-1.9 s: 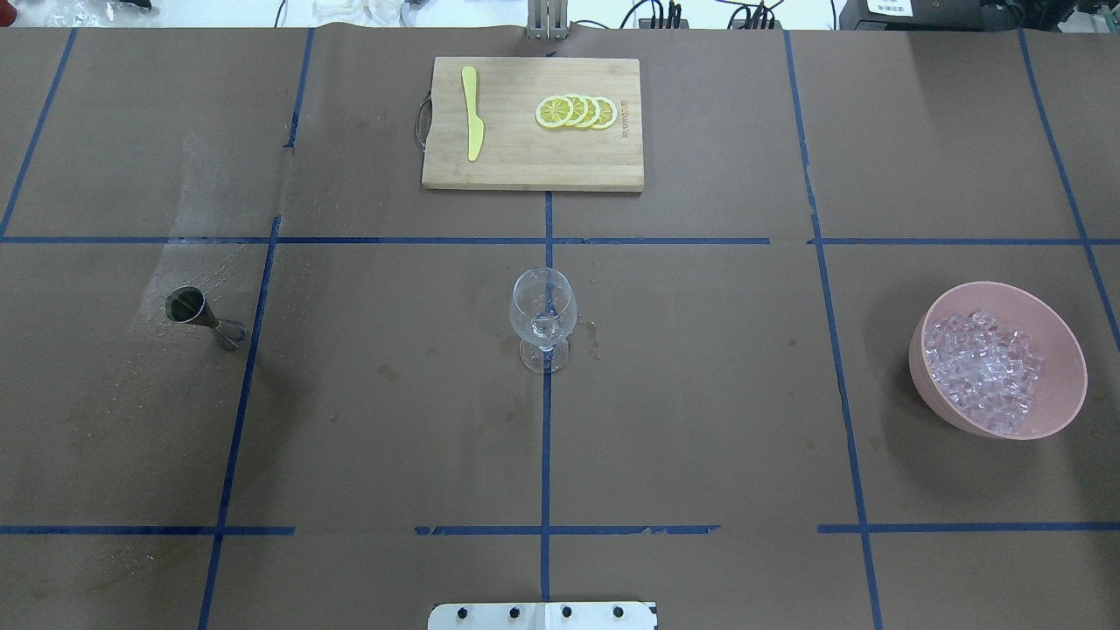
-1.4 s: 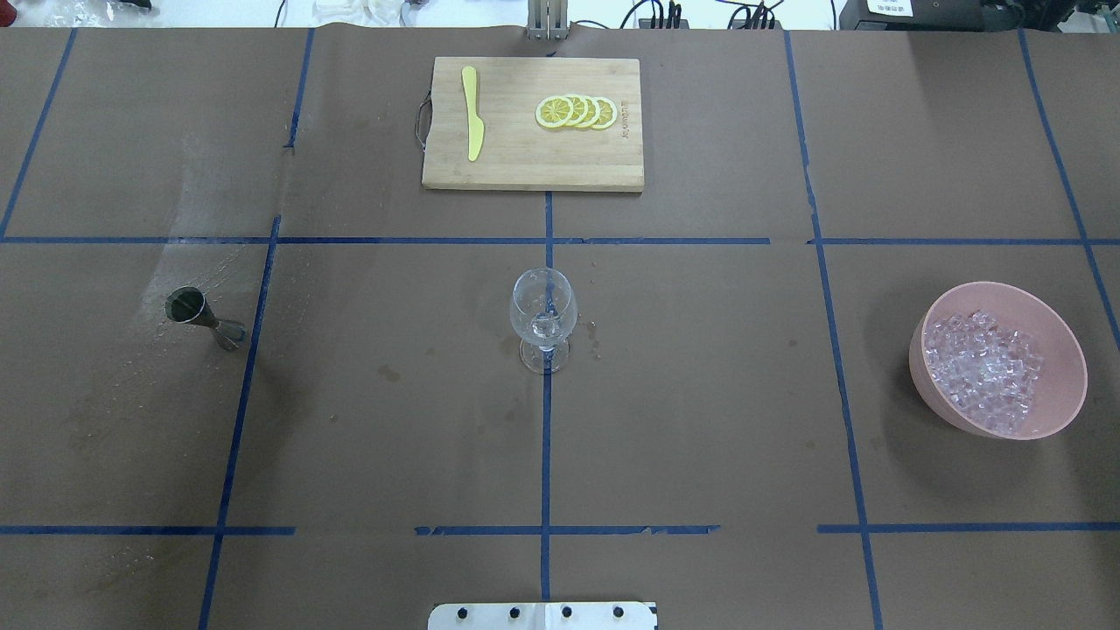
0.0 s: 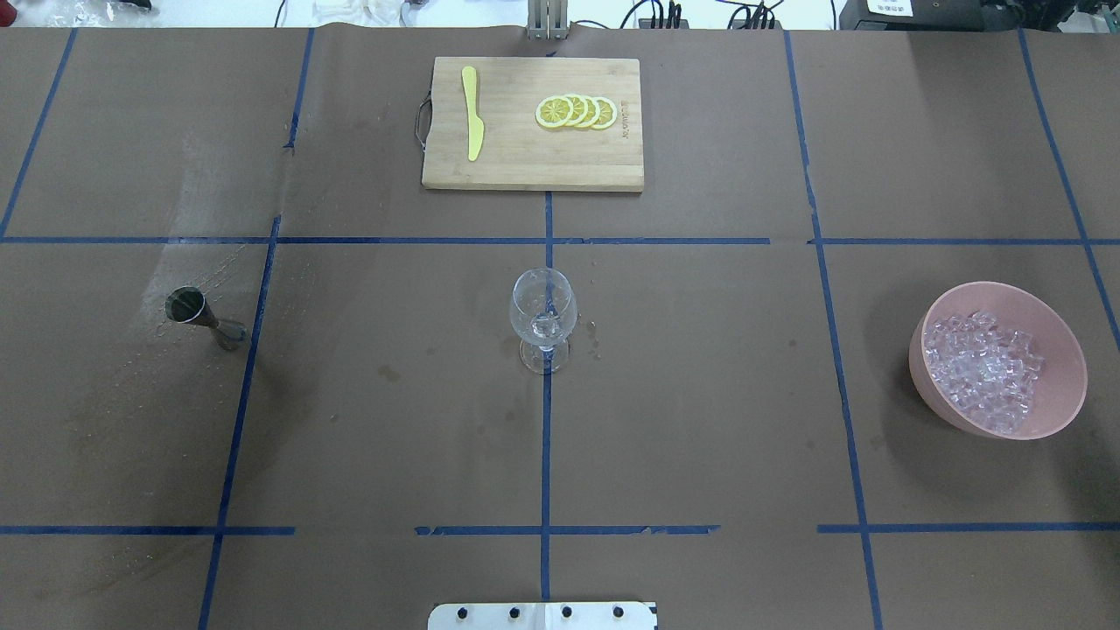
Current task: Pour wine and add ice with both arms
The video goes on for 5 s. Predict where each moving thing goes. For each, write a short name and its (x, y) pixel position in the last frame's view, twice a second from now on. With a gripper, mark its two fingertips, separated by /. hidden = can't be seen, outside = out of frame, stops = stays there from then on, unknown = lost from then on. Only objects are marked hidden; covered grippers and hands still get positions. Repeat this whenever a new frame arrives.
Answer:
robot's left gripper: outside outside (60, 176)/(122, 196) (106, 249)/(177, 257) (124, 283)/(196, 288) (151, 296)/(221, 302) (172, 305)/(240, 310) (180, 306)/(234, 311) (190, 308)/(231, 312) (198, 310)/(229, 313) (205, 313)/(227, 315)

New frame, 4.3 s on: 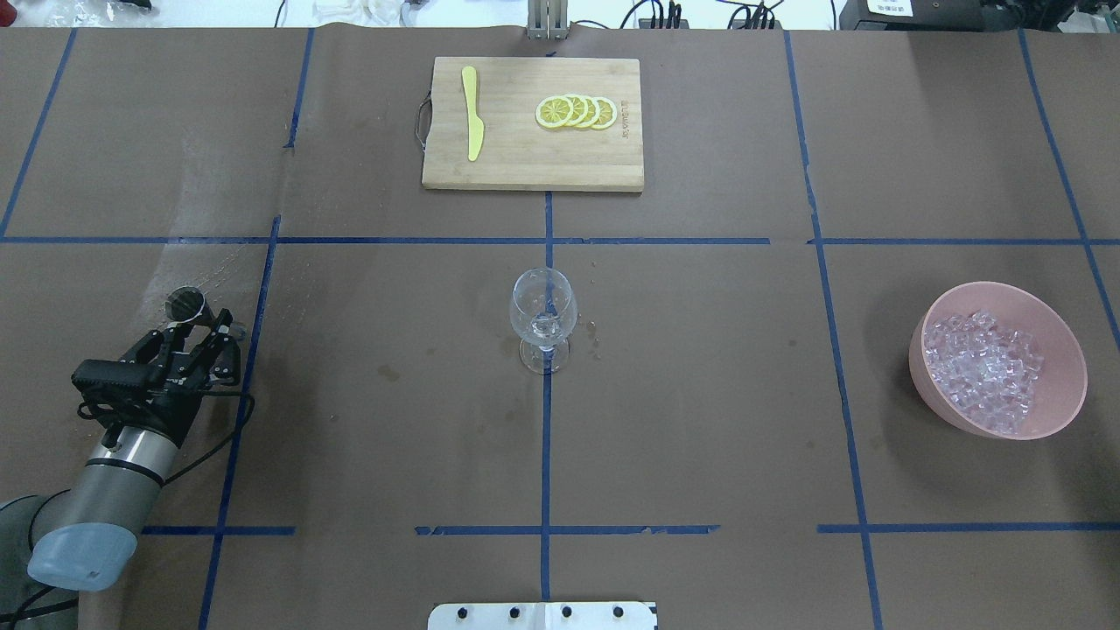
steel jigger: (205, 319) (205, 319) (205, 319) (204, 316) (203, 310) (204, 301) (235, 291) (296, 278) (359, 268) (418, 260) (477, 251)
robot's left gripper: (196, 310)/(229, 313) (200, 312)/(229, 314) (205, 313)/(227, 315) (208, 313)/(223, 314) (208, 309)/(223, 310) (208, 299)/(223, 302) (235, 283)/(251, 289) (307, 271)/(323, 278) (376, 262)/(393, 270) (447, 254)/(463, 263) (472, 251)/(486, 261)

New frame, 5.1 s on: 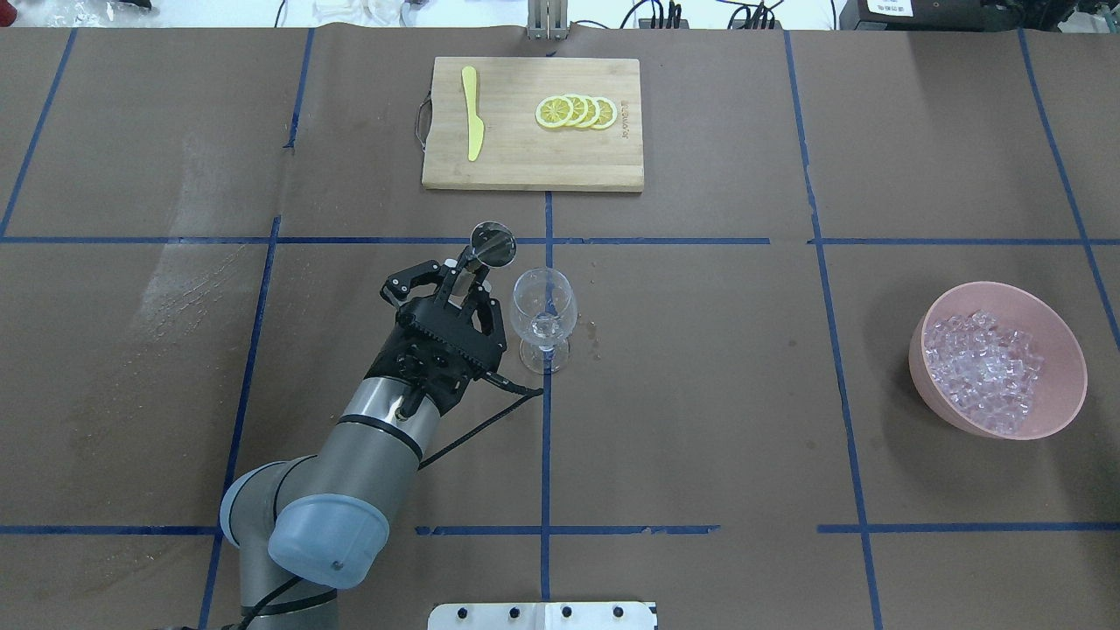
steel jigger: (485, 250) (480, 251) (475, 253) (470, 253) (464, 245) (458, 236) (458, 234) (458, 232) (446, 223) (427, 233) (418, 248)
robot's left gripper: (472, 251)/(486, 261) (471, 252)/(483, 264) (464, 245)/(476, 258) (461, 238)/(470, 251) (457, 230)/(464, 243) (454, 218)/(458, 231) (458, 214)/(458, 227) (456, 214)/(457, 226) (439, 201)/(446, 214) (419, 214)/(431, 227) (411, 235)/(425, 248)

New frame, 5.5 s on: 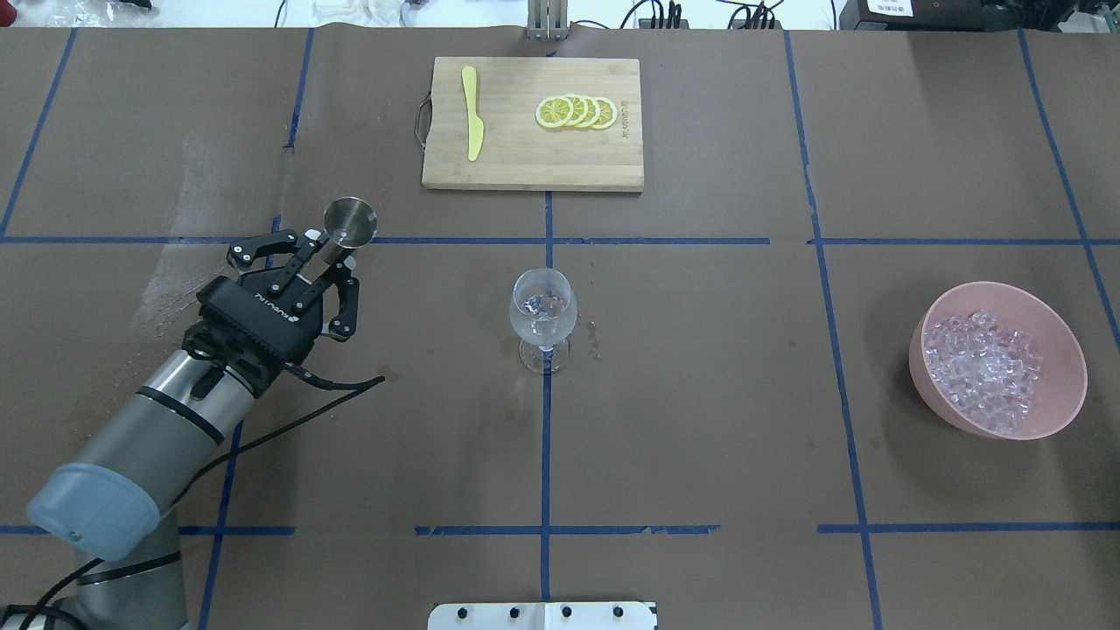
steel jigger: (341, 233) (268, 247) (220, 262) (189, 273) (194, 287) (203, 315) (207, 326) (207, 334) stops
robot's left gripper: (340, 224)/(356, 236) (272, 247)/(288, 256) (220, 265)/(236, 270) (198, 276)/(213, 278) (200, 297)/(215, 299) (210, 319)/(224, 321) (212, 329)/(227, 331) (197, 331)/(238, 336) (169, 321)/(235, 327) (128, 295)/(198, 299) (127, 265)/(196, 282)

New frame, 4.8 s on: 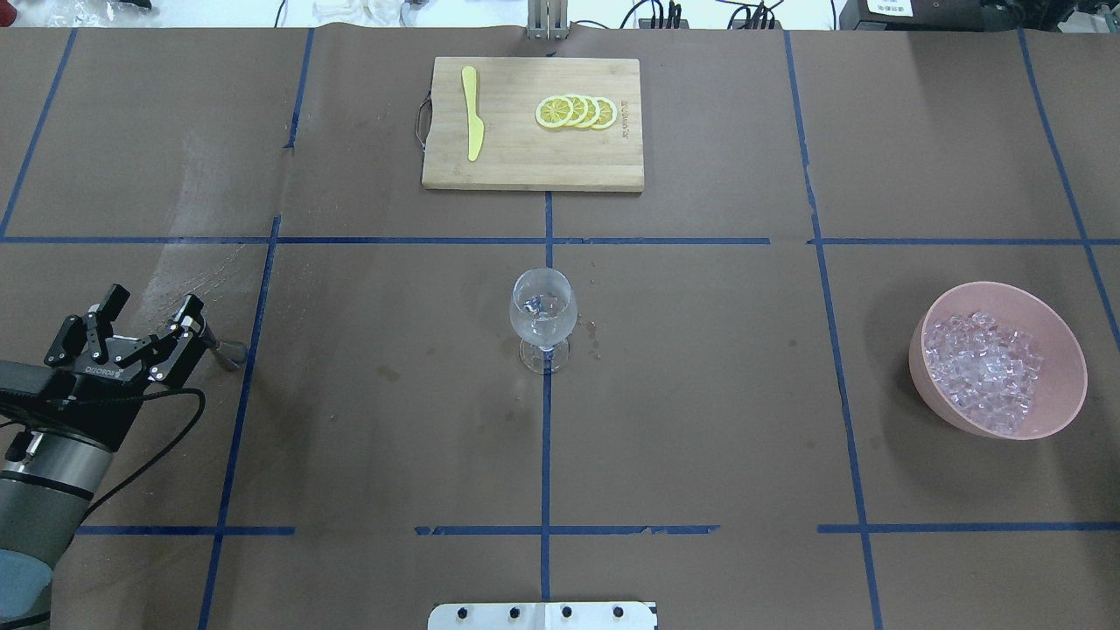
robot's left gripper: (126, 285)/(195, 295) (101, 217)/(170, 245) outside/(44, 162) outside outside outside outside outside outside stops
robot's right gripper: outside outside outside outside outside outside (1087, 273)/outside (1027, 327)/(1090, 313) (997, 367)/(1050, 354) (979, 381)/(1029, 367) (959, 377)/(1004, 363)

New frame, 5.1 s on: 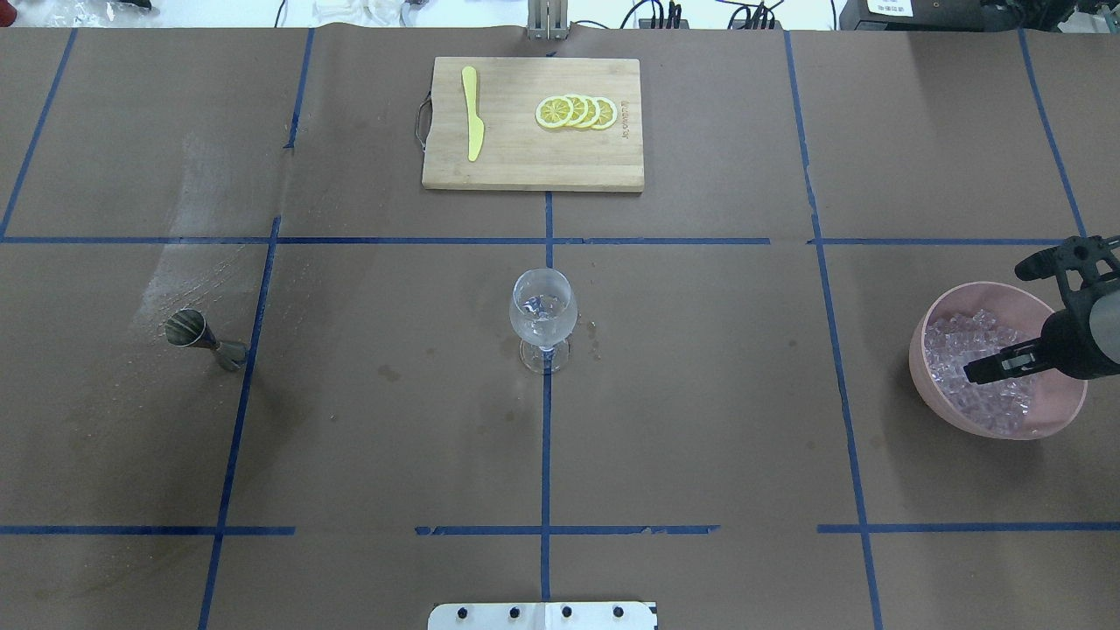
clear ice cube: (991, 369) (988, 371) (966, 358) (881, 304) (745, 290) (613, 290) (546, 292) (544, 305) (544, 315) stops
robot's right gripper: (959, 376)/(1003, 363) (967, 373)/(990, 366) (950, 358)/(964, 353) (865, 297)/(881, 293) (715, 288)/(733, 285) (567, 285)/(586, 284) (523, 277)/(542, 276) (511, 288)/(550, 285) (506, 281)/(590, 275) (686, 213)/(765, 199) (983, 215)/(1056, 189)

